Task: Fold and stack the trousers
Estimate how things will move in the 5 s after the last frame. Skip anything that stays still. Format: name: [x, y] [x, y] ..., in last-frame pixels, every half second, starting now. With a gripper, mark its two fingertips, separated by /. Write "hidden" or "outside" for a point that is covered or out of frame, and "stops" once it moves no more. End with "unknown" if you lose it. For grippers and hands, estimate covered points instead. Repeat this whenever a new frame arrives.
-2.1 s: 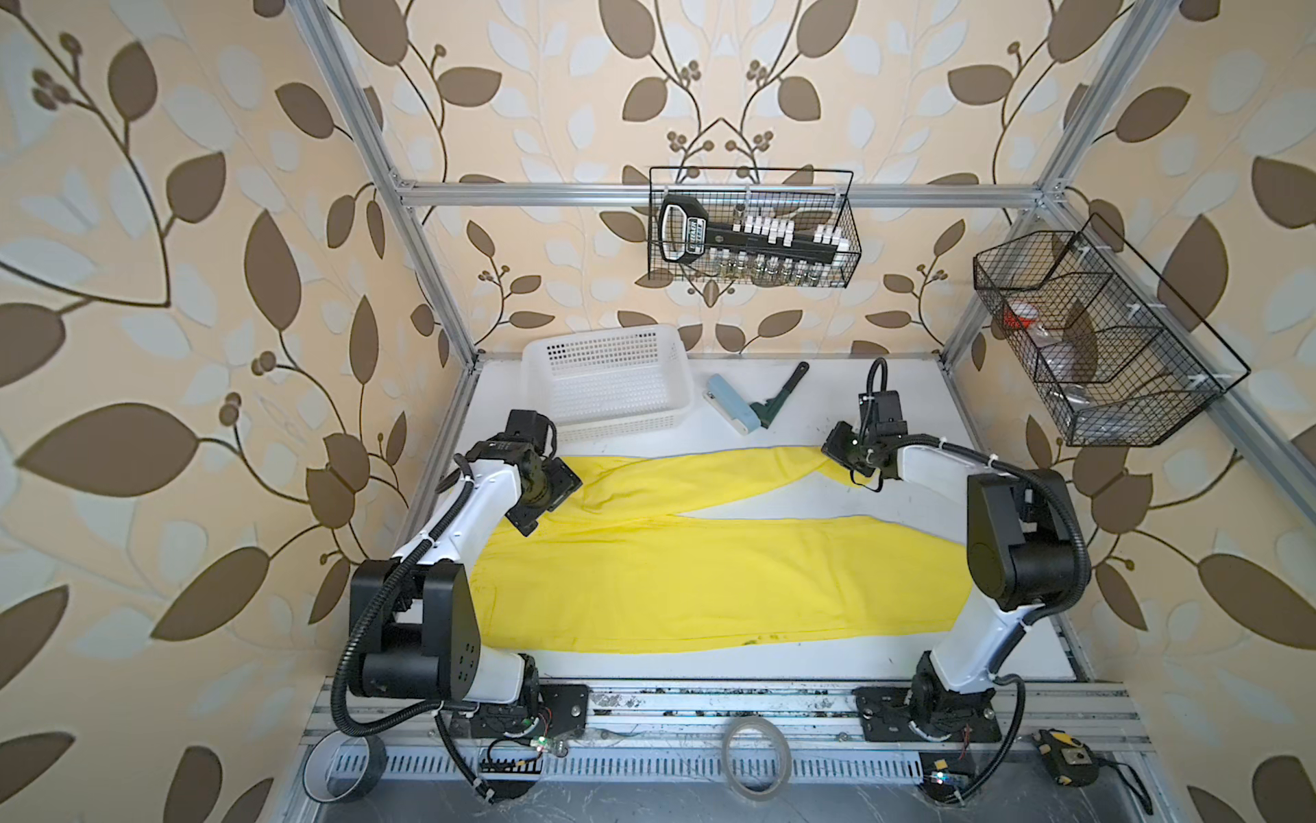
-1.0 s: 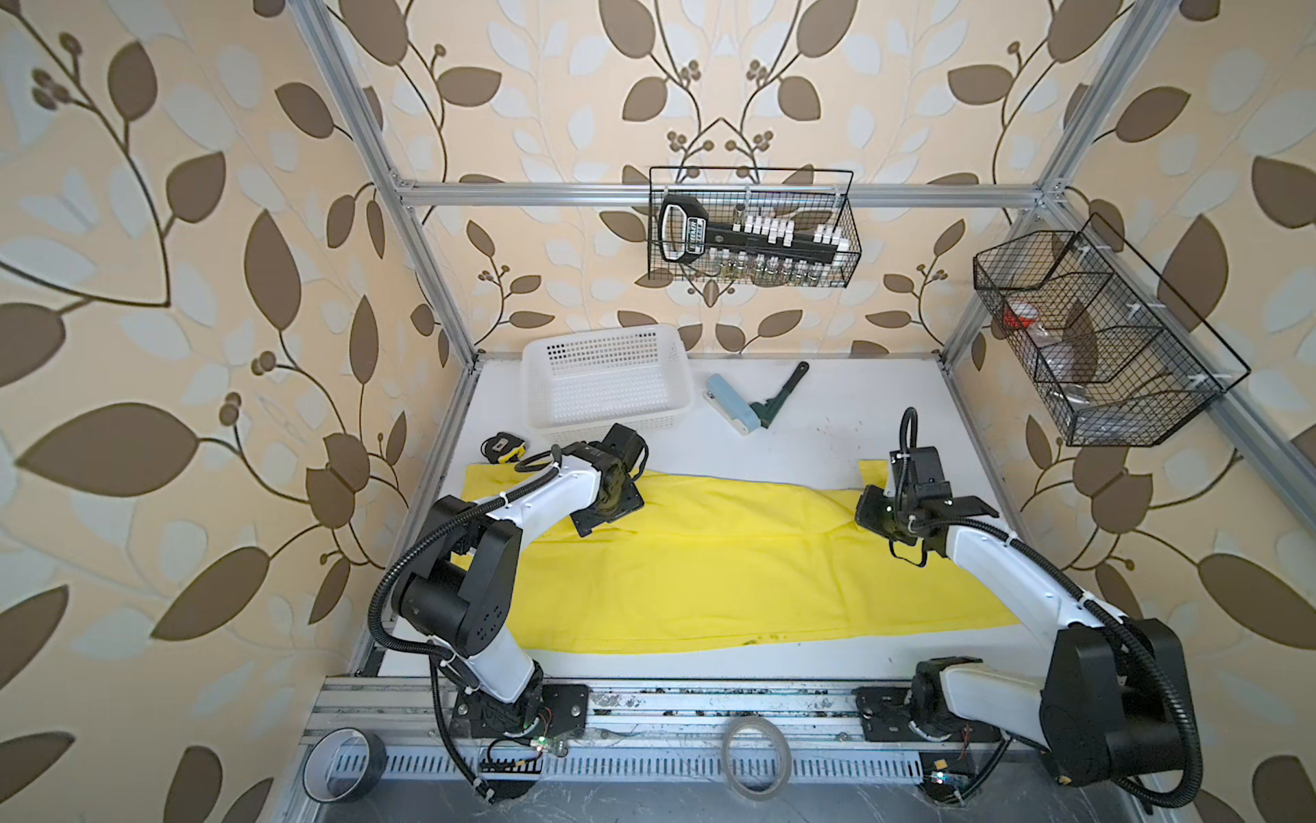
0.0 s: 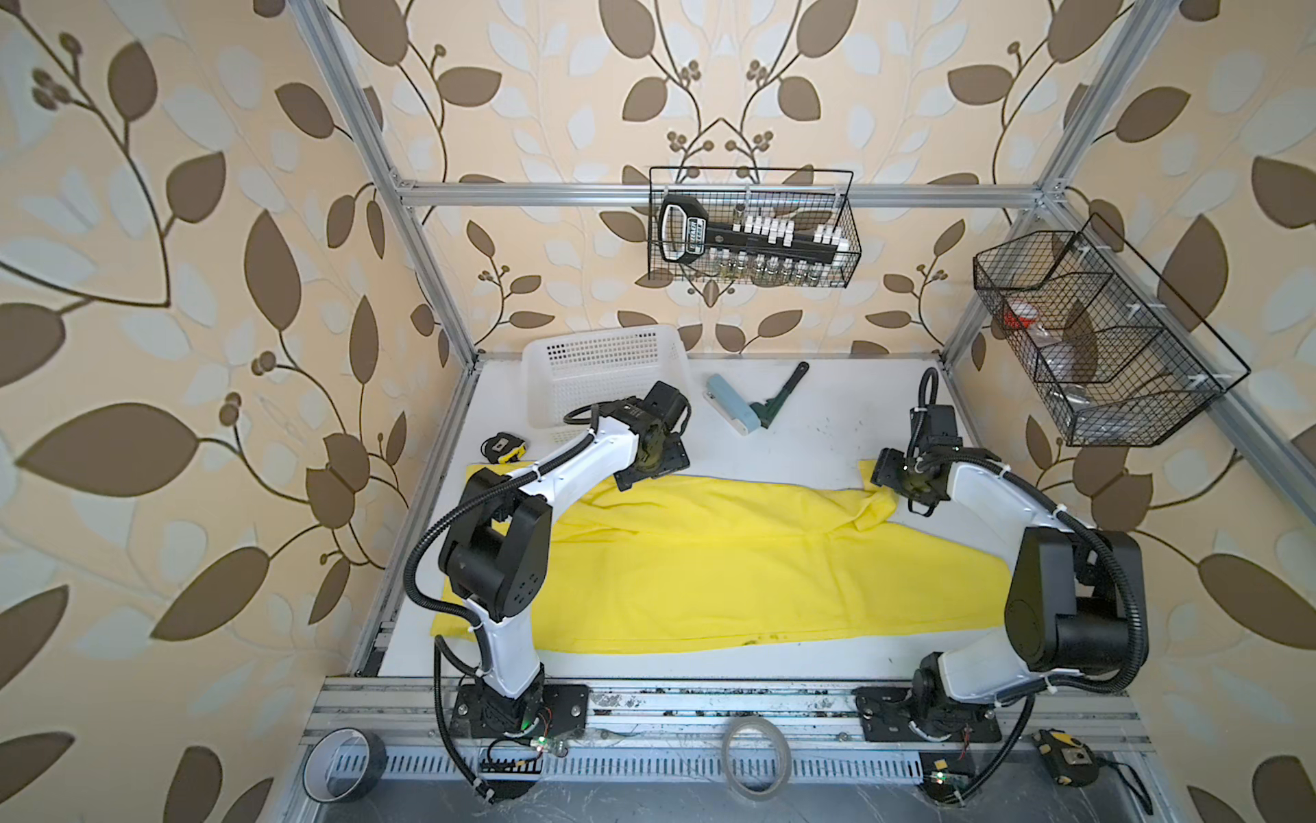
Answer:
robot's left gripper: [634, 477]/[675, 463] [685, 476]/[725, 467] [698, 487]/[716, 484] [703, 481]/[703, 481] [698, 438]/[698, 437] stops
robot's right gripper: [876, 473]/[909, 487] [878, 502]/[880, 503] [872, 531]/[873, 532] [884, 521]/[886, 521] [897, 463]/[901, 465] [885, 457]/[909, 468] [932, 474]/[957, 493] [874, 487]/[899, 499] [868, 472]/[894, 481] [885, 473]/[888, 474] [938, 497]/[939, 498]

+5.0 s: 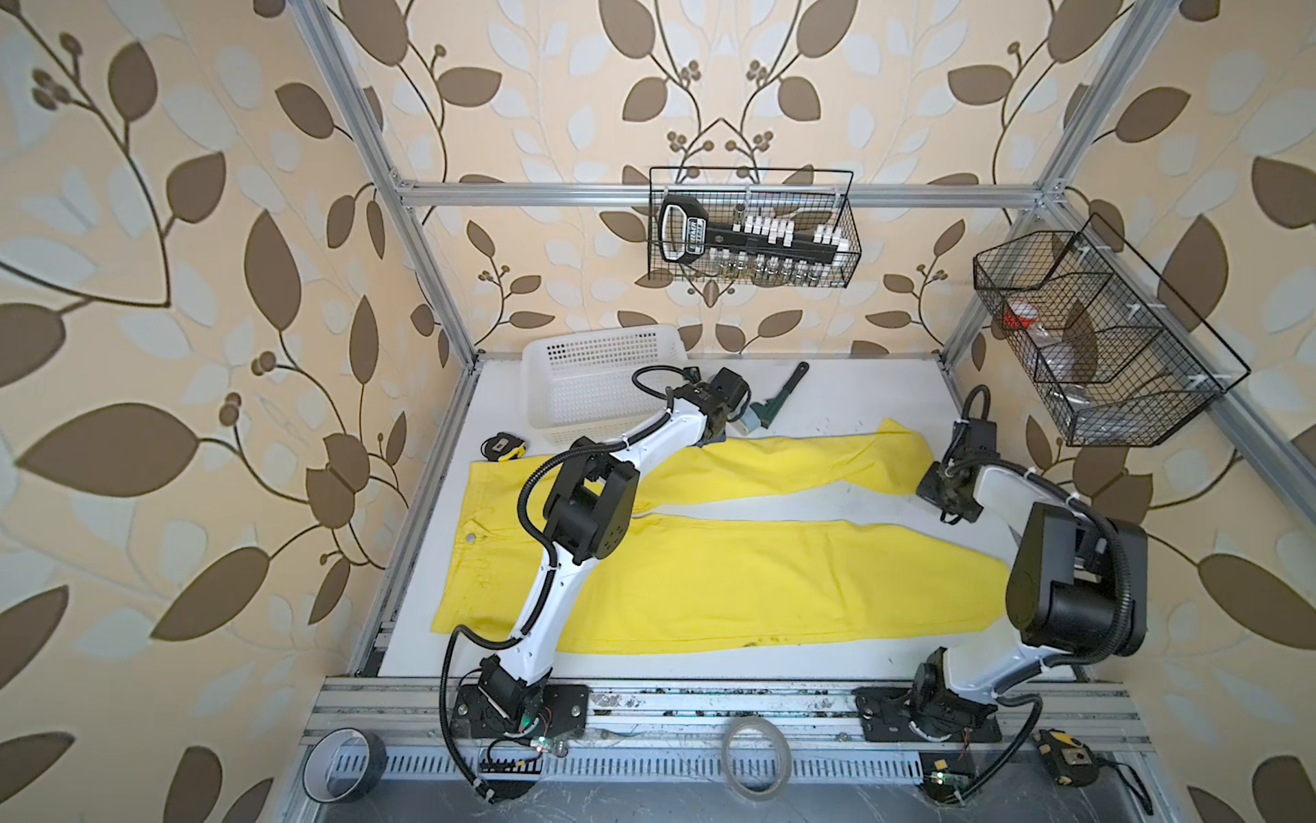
robot's left gripper: [692, 431]/[692, 431] [696, 434]/[697, 434] [697, 434]/[697, 434] [697, 435]/[698, 435] [704, 438]/[704, 438] [696, 440]/[727, 440] [622, 442]/[670, 441] [492, 497]/[540, 470] [498, 490]/[517, 462] [510, 473]/[519, 453] [517, 464]/[520, 457]
robot's right gripper: [938, 497]/[939, 498] [899, 491]/[924, 507] [891, 481]/[916, 495] [912, 491]/[913, 491] [949, 502]/[950, 502] [929, 486]/[955, 501] [876, 461]/[906, 478] [881, 465]/[911, 483] [887, 428]/[920, 446] stops

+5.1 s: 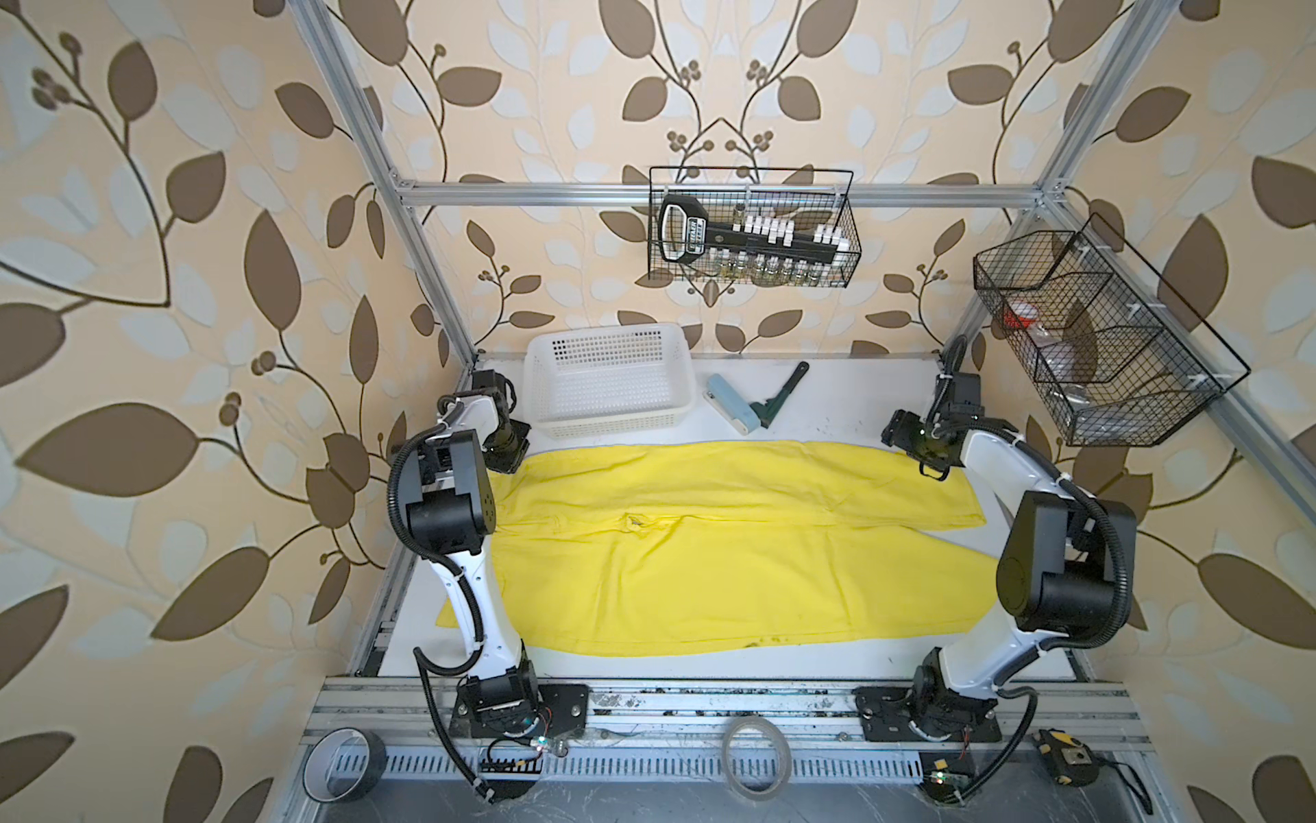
yellow trousers: [724, 549] [724, 549] [724, 549] [724, 549] [723, 545] [723, 543] [726, 560] [728, 570] [730, 581] stops
robot's left gripper: [518, 463]/[520, 459] [513, 457]/[514, 457] [510, 466]/[510, 466] [508, 468]/[508, 468] [504, 456]/[504, 456] [501, 451]/[501, 451] [485, 479]/[486, 479] [471, 487]/[471, 487] [471, 533]/[472, 533] [476, 577]/[476, 576] [470, 587]/[472, 585]
robot's right gripper: [884, 433]/[916, 450] [879, 416]/[910, 434] [870, 435]/[896, 452] [876, 446]/[887, 453] [897, 419]/[897, 419] [927, 409]/[928, 410] [957, 462]/[957, 462] [999, 496]/[1000, 496] [992, 548]/[993, 548] [985, 590]/[985, 590] [987, 598]/[993, 611]

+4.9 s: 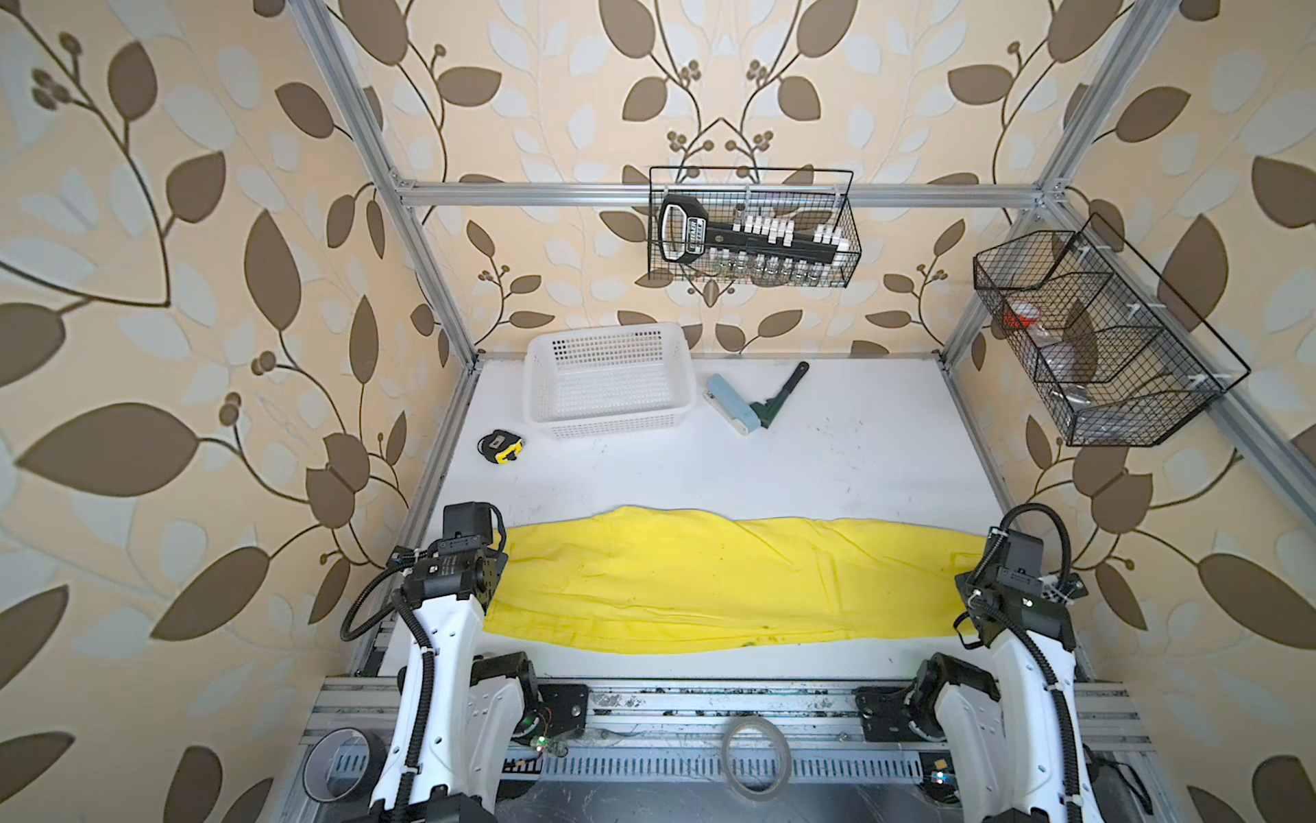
yellow trousers: [730, 582] [729, 581] [728, 580] [722, 568] [716, 558] stops
robot's left gripper: [472, 587]/[472, 586] [459, 589]/[470, 563] [527, 566]/[541, 547] [536, 569]/[548, 554] [530, 546]/[544, 530] [538, 524]/[558, 504] [556, 549]/[577, 529] stops
robot's right gripper: [985, 601]/[988, 608] [965, 547]/[981, 573] [877, 544]/[899, 566] [859, 542]/[885, 564] [852, 510]/[881, 530] [932, 512]/[965, 540] [914, 505]/[938, 525] [974, 550]/[997, 578] [936, 509]/[972, 533] [953, 524]/[978, 538] [1001, 576]/[1022, 599]

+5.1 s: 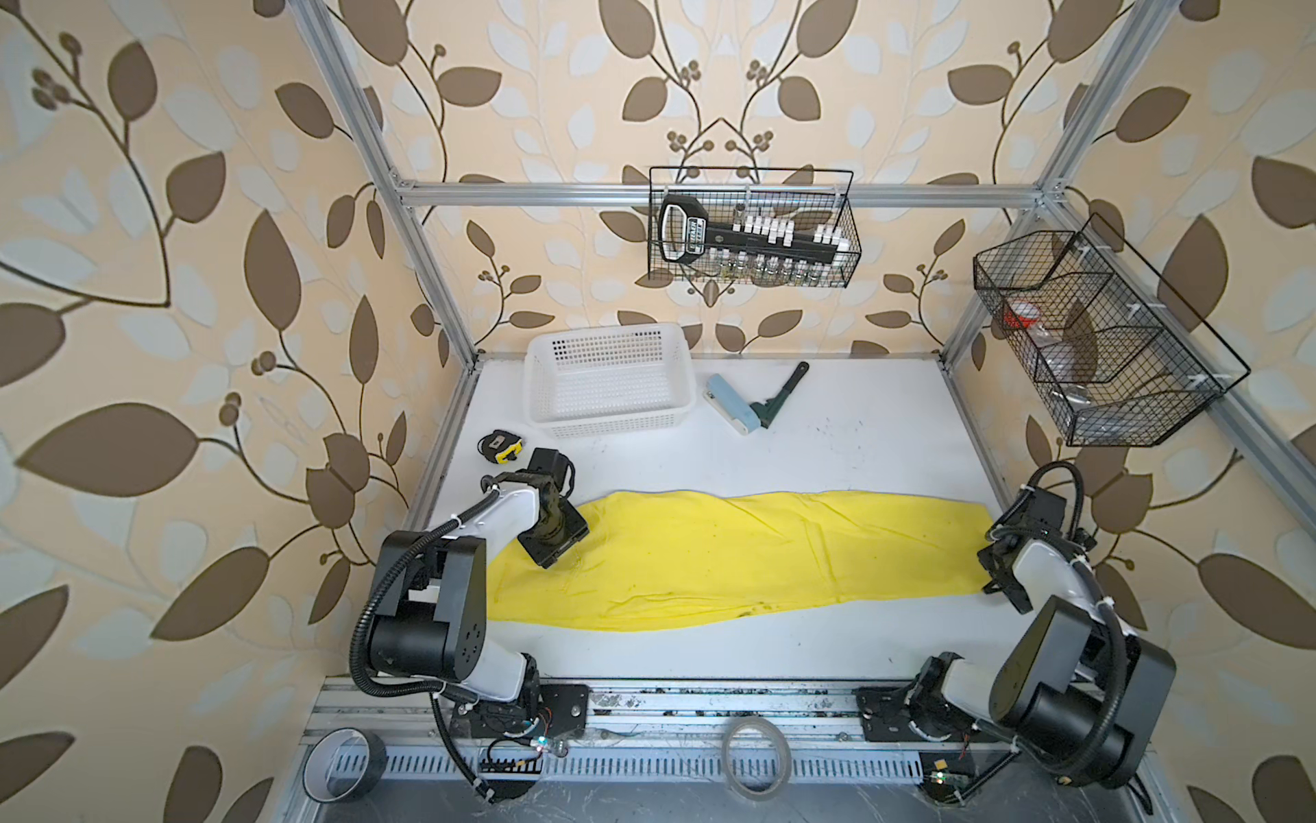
yellow trousers: [722, 558] [722, 558] [718, 558] [716, 555] [719, 552] [724, 547] [728, 547] [705, 555] [673, 557] [653, 558] [657, 559]
robot's left gripper: [556, 557]/[577, 540] [556, 557]/[579, 538] [551, 541]/[585, 515] [549, 540]/[585, 514] [546, 533]/[586, 505] stops
robot's right gripper: [1005, 572]/[1027, 599] [965, 535]/[1000, 567] [954, 523]/[982, 546] [969, 523]/[970, 524] [977, 491]/[979, 493] [980, 459]/[982, 460] [981, 464]/[983, 465] [889, 468]/[891, 469] [773, 515]/[775, 516] [711, 518]/[727, 524] [683, 498]/[712, 507]

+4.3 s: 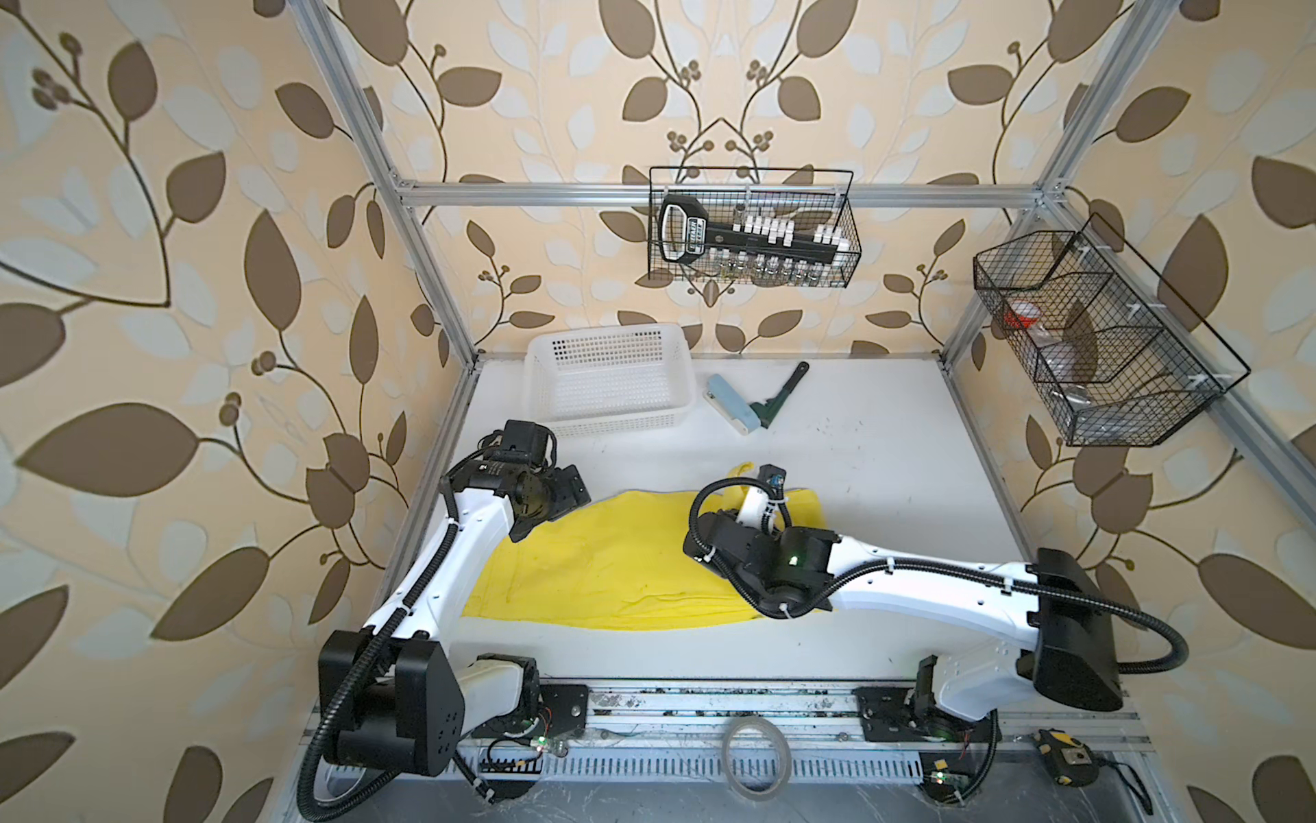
yellow trousers: [652, 558] [656, 559] [660, 560] [660, 560] [660, 560] [666, 558] [753, 543] [761, 533] [714, 539] [695, 541] [689, 543]
robot's left gripper: [536, 521]/[581, 496] [537, 529]/[583, 504] [548, 539]/[593, 514] [567, 539]/[610, 514] [576, 539]/[619, 515] [572, 538]/[616, 514] [564, 533]/[609, 510] [564, 581]/[599, 560] [574, 579]/[599, 562] stops
robot's right gripper: [727, 515]/[731, 517] [671, 514]/[701, 524] [736, 520]/[763, 527] [832, 526]/[862, 537] [815, 550]/[832, 555] [824, 547]/[825, 548] [907, 511]/[908, 511] [875, 467]/[876, 467] [761, 488]/[761, 488] [677, 508]/[678, 508] [642, 531]/[642, 531]

